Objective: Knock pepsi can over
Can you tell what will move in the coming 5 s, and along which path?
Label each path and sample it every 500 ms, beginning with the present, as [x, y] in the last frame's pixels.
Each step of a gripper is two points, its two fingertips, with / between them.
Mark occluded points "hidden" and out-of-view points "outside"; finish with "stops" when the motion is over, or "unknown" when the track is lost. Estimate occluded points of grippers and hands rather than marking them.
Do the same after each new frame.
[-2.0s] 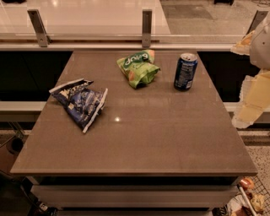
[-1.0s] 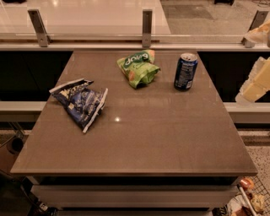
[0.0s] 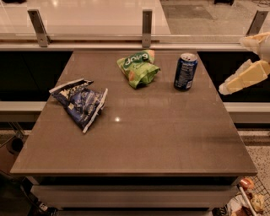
white gripper with yellow fingers: [221, 90]/[241, 41] [212, 90]/[234, 46] [207, 90]/[228, 50] [202, 90]/[224, 54] [198, 90]/[219, 54] [191, 87]/[213, 55] [184, 85]/[206, 55] [182, 85]/[204, 57] [180, 86]/[202, 58] [178, 82]/[197, 61] [177, 78]/[193, 64]

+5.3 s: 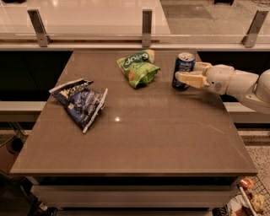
blue pepsi can: [184, 72] [183, 72] [184, 70] [186, 69] [189, 69] [192, 70] [196, 72] [197, 72] [198, 73] [196, 76] [190, 79]
white gripper with yellow fingers: [176, 76]/[190, 65] [176, 76]/[190, 65] [176, 75]/[190, 64] [179, 73]/[192, 62] [182, 74]/[194, 62] [184, 75]/[196, 63] [188, 77]/[199, 64] [189, 78]/[199, 65] [190, 79]/[200, 66] [188, 83]/[197, 69] [184, 86]/[191, 73]

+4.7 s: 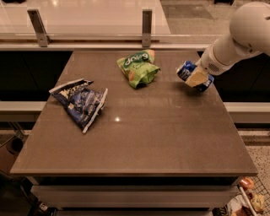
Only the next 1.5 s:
blue pepsi can: [195, 76] [188, 80] [186, 82] [185, 83]
white gripper with yellow fingers: [188, 84]/[196, 70] [182, 88]/[189, 74] [181, 90]/[187, 76] [181, 90]/[186, 77]

